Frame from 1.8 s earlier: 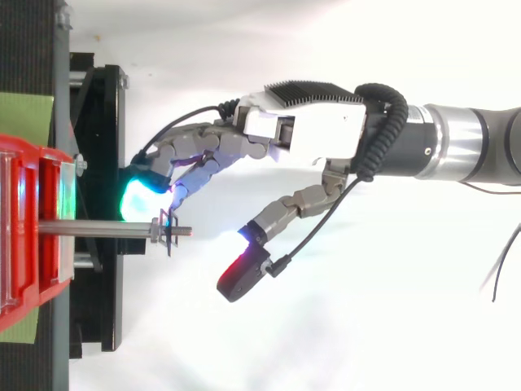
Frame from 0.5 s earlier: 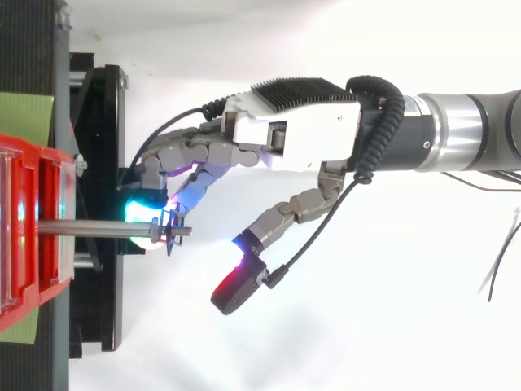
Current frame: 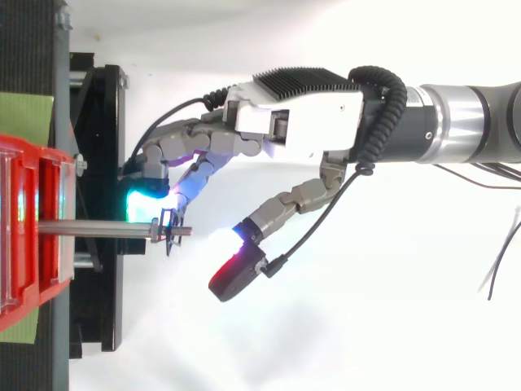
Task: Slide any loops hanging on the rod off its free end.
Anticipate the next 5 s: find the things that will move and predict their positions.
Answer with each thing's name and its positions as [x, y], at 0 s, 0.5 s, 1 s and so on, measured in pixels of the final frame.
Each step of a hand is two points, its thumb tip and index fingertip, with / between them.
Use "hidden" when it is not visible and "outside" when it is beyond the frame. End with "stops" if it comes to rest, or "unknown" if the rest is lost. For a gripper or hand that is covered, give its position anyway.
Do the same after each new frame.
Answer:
black rectangular loop: [167, 227] [178, 231] [186, 233] [194, 234] [239, 225] [287, 198] [303, 180] [308, 172] [314, 166] [316, 164] [317, 163]
black rectangular loop: [169, 233] [184, 237] [194, 238] [204, 239] [244, 230] [295, 218] [309, 206] [318, 200] [330, 197] [318, 191] [298, 184]
black rectangular loop: [175, 228] [188, 234] [198, 235] [209, 235] [250, 226] [303, 212] [320, 199] [328, 194] [339, 198] [333, 200] [323, 201]
five-fingered robot hand: [208, 283]/[147, 233] [202, 279]/[173, 257] [210, 279]/[180, 256] [218, 279]/[188, 255] [258, 267]/[233, 244] [301, 250]/[282, 222] [316, 237]/[302, 210] [322, 229]/[308, 203] [332, 232]/[316, 199] [327, 225]/[316, 197] [319, 216]/[313, 196]

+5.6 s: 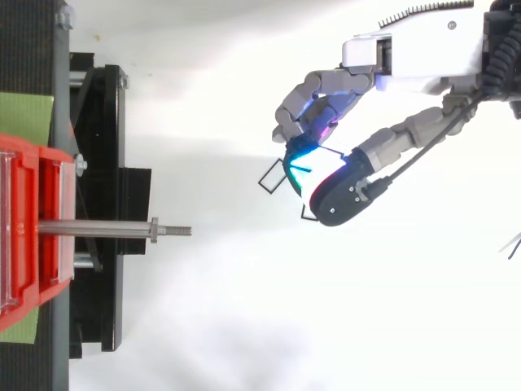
black rectangular loop: [317, 161] [318, 160] [318, 160] [321, 160] [325, 152] [327, 141] [332, 138] [338, 139] [341, 130] [337, 136] [325, 132]
five-fingered robot hand: [309, 204]/[310, 194] [313, 210]/[312, 194] [316, 213]/[313, 195] [323, 213]/[317, 193] [327, 200]/[321, 186] [326, 188]/[322, 177] [329, 189]/[325, 173] [333, 191]/[329, 171] [336, 182]/[331, 163] [332, 188]/[327, 167] [322, 189]/[315, 165]

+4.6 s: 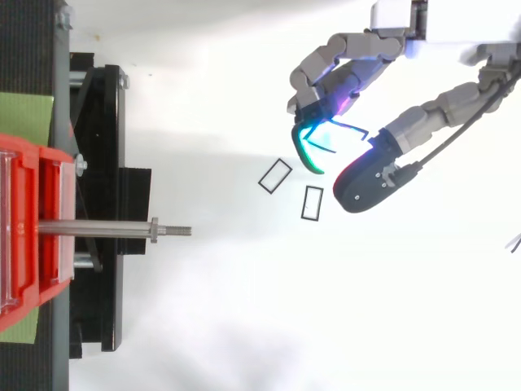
black rectangular loop: [335, 138] [322, 131] stops
five-fingered robot hand: [331, 191]/[326, 168] [319, 189]/[313, 164] stops

